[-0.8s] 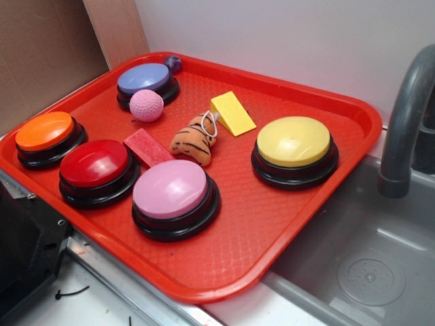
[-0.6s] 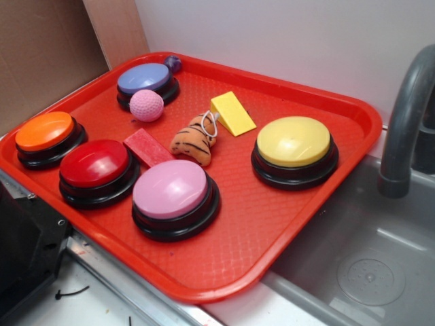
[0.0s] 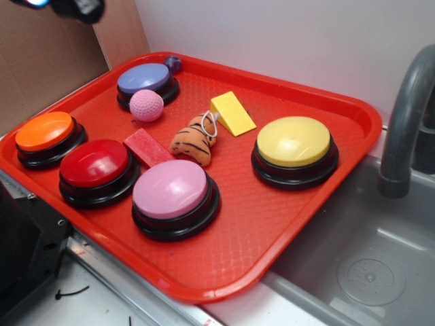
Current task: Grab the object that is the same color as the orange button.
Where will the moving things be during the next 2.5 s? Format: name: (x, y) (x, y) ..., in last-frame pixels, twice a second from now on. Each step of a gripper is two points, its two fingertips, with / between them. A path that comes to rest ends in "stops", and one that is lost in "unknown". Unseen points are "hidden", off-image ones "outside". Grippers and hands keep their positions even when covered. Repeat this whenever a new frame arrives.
robot's right gripper: (42, 5)/(86, 15) (124, 53)/(173, 57) (162, 102)/(212, 109) (169, 138)/(217, 150) (177, 145)/(223, 158) (185, 149)/(219, 158)

